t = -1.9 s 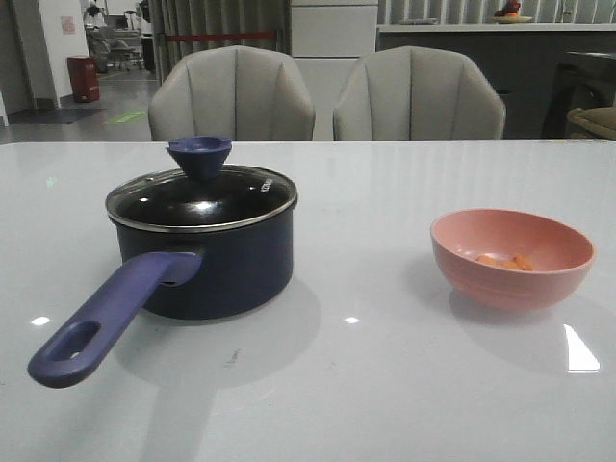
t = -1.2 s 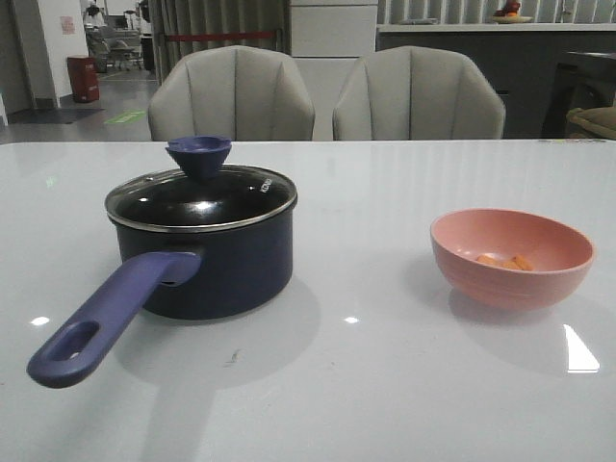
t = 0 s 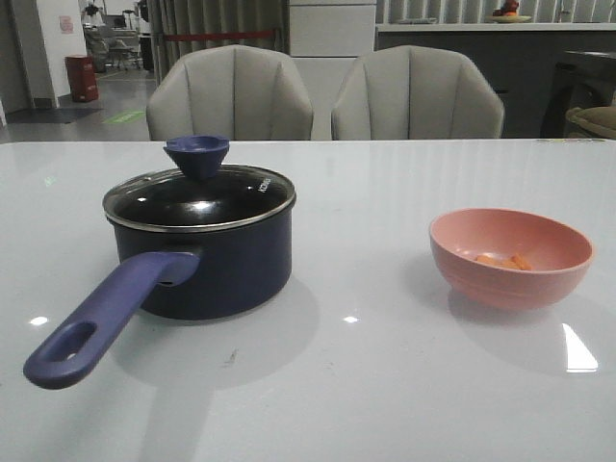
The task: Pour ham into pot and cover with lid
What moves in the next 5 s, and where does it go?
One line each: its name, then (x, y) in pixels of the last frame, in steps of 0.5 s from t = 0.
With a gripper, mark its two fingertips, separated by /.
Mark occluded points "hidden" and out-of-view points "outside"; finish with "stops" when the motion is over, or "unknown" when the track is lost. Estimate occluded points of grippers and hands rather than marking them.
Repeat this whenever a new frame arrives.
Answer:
glass lid with blue knob: (201, 192) (201, 192) (201, 192) (201, 192) (201, 192) (202, 192) (203, 192) (203, 192) (205, 186) (203, 174) (168, 151)
left gripper: outside outside outside outside (157, 134)/(254, 136) (160, 145)/(252, 145) (164, 162)/(249, 159) (168, 174)/(247, 169) (171, 169)/(248, 163) (169, 156)/(247, 151) (133, 132)/(212, 128)

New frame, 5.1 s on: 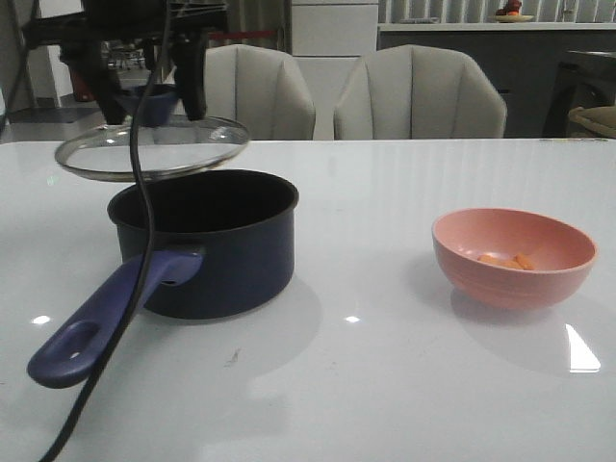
glass lid with blue knob: (152, 142) (6, 158) (0, 245) (0, 279) stops
left gripper: (116, 122)/(196, 118) outside outside outside (0, 260)/(6, 254) outside outside outside outside outside outside

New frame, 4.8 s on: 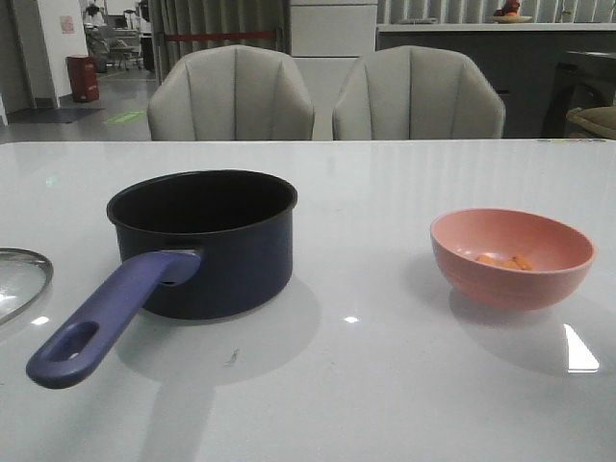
pink bowl: (512, 258) (512, 258) (512, 258) (517, 257) (520, 235) (461, 154) (352, 81) (268, 65) (216, 58) (217, 40) (206, 49)
orange ham slices: (506, 269) (506, 269) (506, 269) (507, 269) (506, 248) (445, 171) (338, 109) (266, 103) (228, 117) (234, 94) hidden
right gripper: outside (612, 144)/(614, 159) (565, 215)/(614, 229) (564, 255)/(600, 266) (563, 245)/(593, 253) (503, 162)/(533, 166) (398, 90)/(426, 94) (297, 64)/(327, 68) (219, 62)/(251, 62) (219, 64)/(248, 62) (204, 74)/(233, 70)

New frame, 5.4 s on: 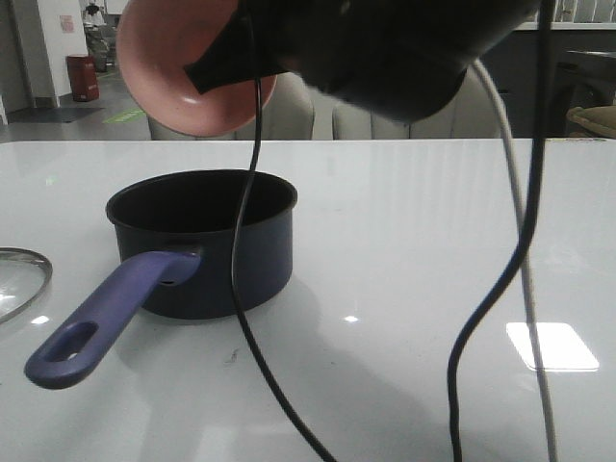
pink bowl: (197, 56) (278, 50) (359, 45) (440, 66) (505, 129) (500, 184) (495, 239) (504, 267) (501, 269) stops
right gripper: (192, 82)/(221, 77) (294, 61)/(322, 56) (396, 40)/(423, 34) (489, 59)/(518, 57) (552, 140)/(583, 144) (547, 198)/(579, 204) (541, 257)/(575, 264) (546, 255)/(590, 263) (545, 204)/(602, 216) (573, 69)/(614, 82) outside

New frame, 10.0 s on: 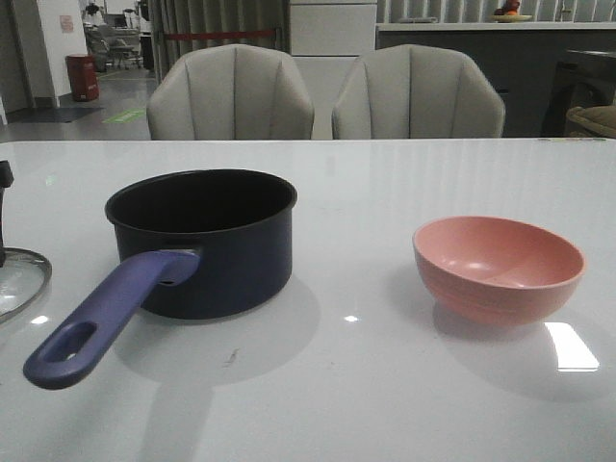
glass lid with blue knob: (0, 282) (0, 281) (0, 281) (0, 280) (0, 276) (0, 246) (25, 167) (112, 117) (195, 131) (195, 149) (194, 168)
left gripper: (0, 268)/(1, 266) (0, 267)/(1, 265) (0, 266)/(0, 264) (0, 265)/(0, 263) (0, 259)/(0, 257) (0, 228)/(2, 225) (10, 149)/(45, 146) (76, 96)/(147, 95) (158, 107)/(227, 110) (160, 125)/(228, 130) (161, 143)/(229, 149)

